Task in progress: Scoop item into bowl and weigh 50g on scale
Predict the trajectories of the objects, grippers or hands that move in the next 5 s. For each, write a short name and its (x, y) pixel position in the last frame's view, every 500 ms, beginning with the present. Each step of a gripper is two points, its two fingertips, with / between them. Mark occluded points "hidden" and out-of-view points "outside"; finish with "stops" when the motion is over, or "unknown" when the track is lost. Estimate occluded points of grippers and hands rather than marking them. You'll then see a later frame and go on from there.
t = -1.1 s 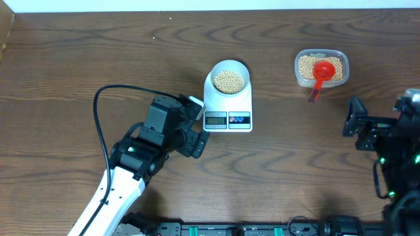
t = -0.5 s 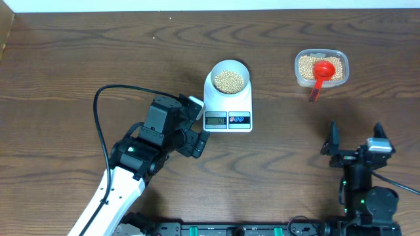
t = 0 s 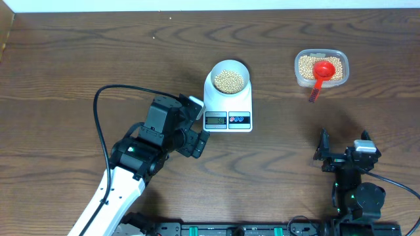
robot's left gripper: (183, 119)/(208, 134) (183, 119)/(208, 134) (183, 119)/(208, 134) (183, 119)/(208, 134) (183, 119)/(208, 134) (183, 119)/(208, 134) (180, 123)/(206, 139) (143, 111)/(178, 126) (123, 119)/(161, 128) (115, 125)/(150, 127) (115, 130)/(148, 130)

